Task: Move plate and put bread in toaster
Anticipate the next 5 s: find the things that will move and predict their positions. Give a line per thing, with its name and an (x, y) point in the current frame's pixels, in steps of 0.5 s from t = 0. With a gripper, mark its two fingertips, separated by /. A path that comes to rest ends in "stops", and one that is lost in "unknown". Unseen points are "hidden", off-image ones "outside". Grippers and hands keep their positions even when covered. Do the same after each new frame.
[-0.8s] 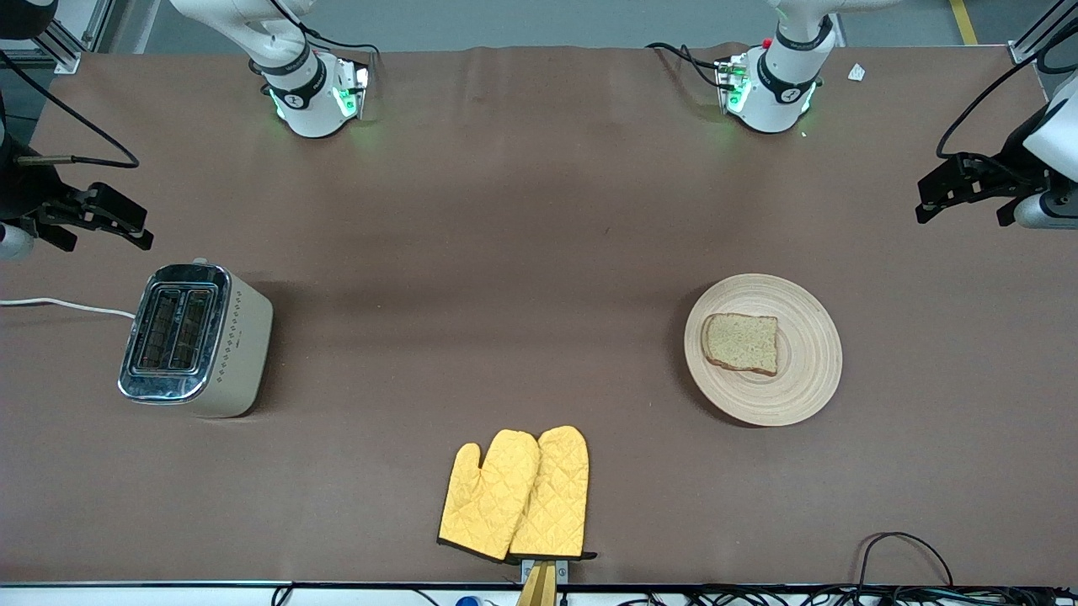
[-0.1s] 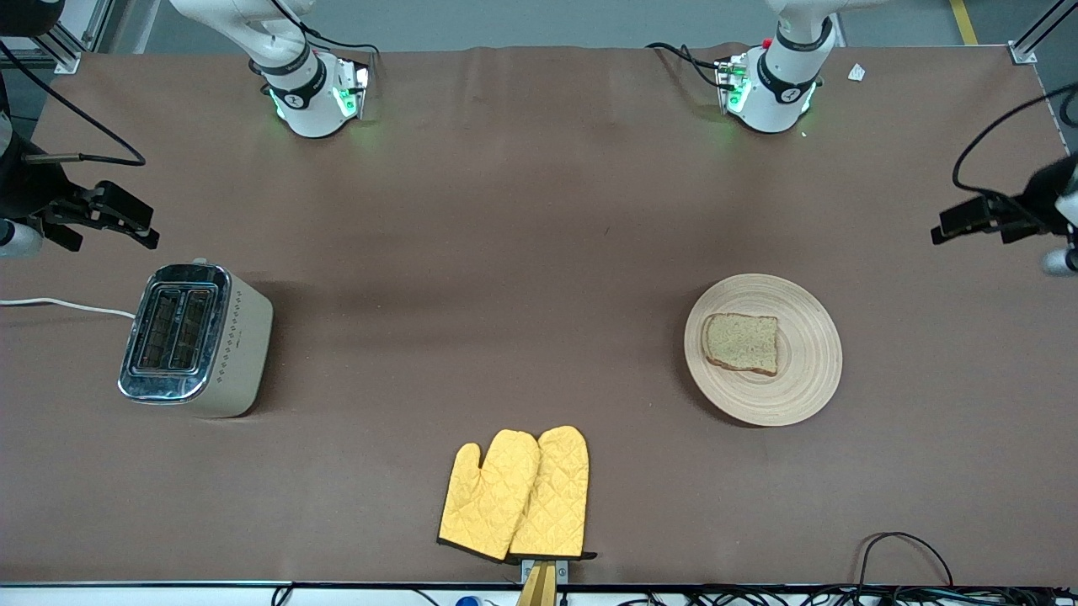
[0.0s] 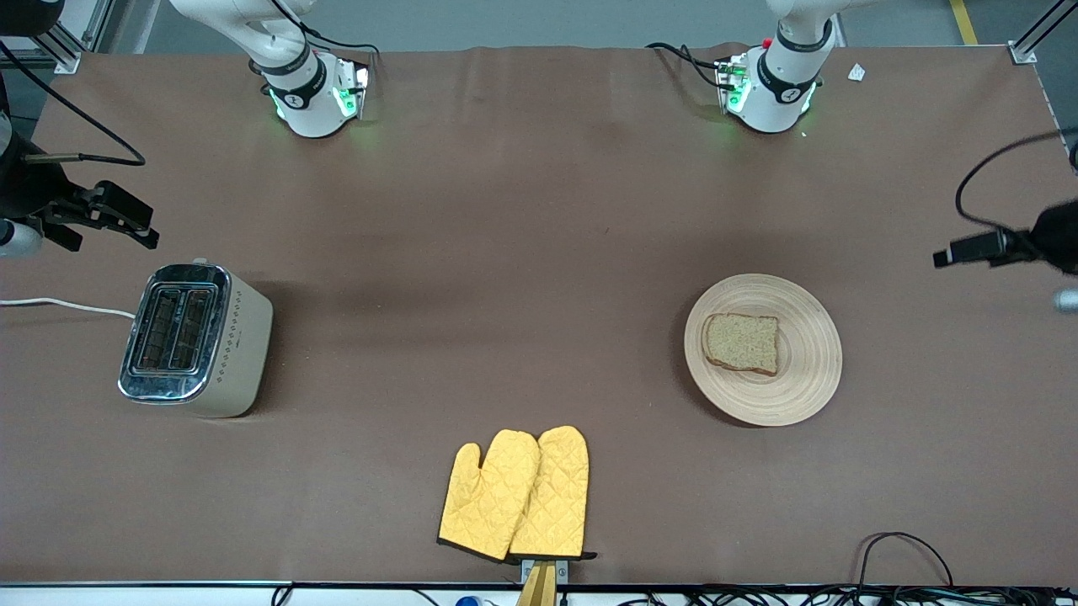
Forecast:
round wooden plate: (763, 348) (763, 348) (761, 348) (739, 349) (716, 350) (636, 364) (498, 366) (432, 347) stops
slice of bread: (741, 343) (741, 343) (740, 343) (718, 343) (696, 342) (615, 357) (478, 363) (415, 344) stops
robot's left gripper: (935, 260)/(986, 260) (846, 336)/(864, 338) (827, 345)/(842, 349) (819, 350)/(825, 353) (817, 356)/(819, 358) (708, 373)/(710, 374) (545, 365)/(547, 366) (485, 329)/(487, 329) (488, 344)/(505, 344) (548, 374)/(575, 375) (676, 377)/(707, 388)
robot's right gripper: (84, 246)/(154, 243) (84, 246)/(155, 243) (84, 246)/(154, 243) (84, 246)/(155, 243) (97, 251)/(166, 247) (194, 303)/(251, 309) (284, 351)/(334, 357) (333, 351)/(379, 358) (358, 336)/(402, 340) (363, 336)/(399, 338) (370, 338)/(396, 340)

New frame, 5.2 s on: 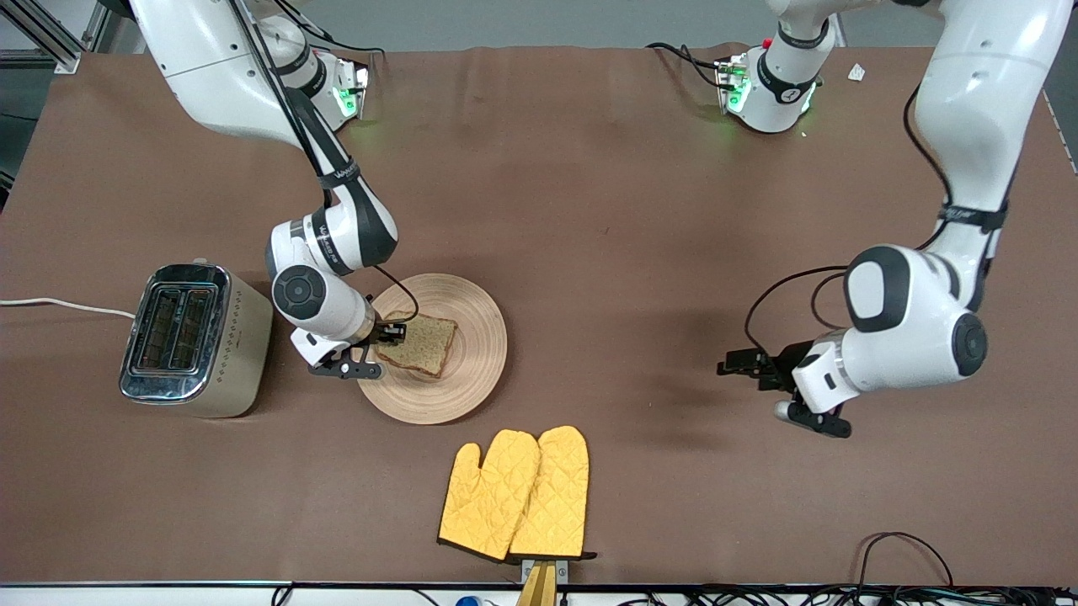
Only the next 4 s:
slice of bread: (416, 345) (413, 345) (333, 342) (265, 328) (200, 311) (161, 305) (173, 316) hidden (179, 335)
robot's left gripper: (721, 370)/(760, 384) (801, 320)/(859, 329) (878, 242)/(950, 250) (911, 238)/(985, 247) (905, 227)/(981, 237) (912, 217)/(990, 226) (916, 213)/(994, 220) (932, 226)/(1010, 230) (932, 229)/(1009, 233)
robot's right gripper: (373, 339)/(395, 340) (379, 340)/(382, 340) (306, 330)/(310, 330) (176, 294)/(180, 294) (118, 290)/(123, 291) (132, 312)/(137, 312) (150, 329)/(162, 329) (127, 306)/(195, 315) (64, 246)/(144, 263)

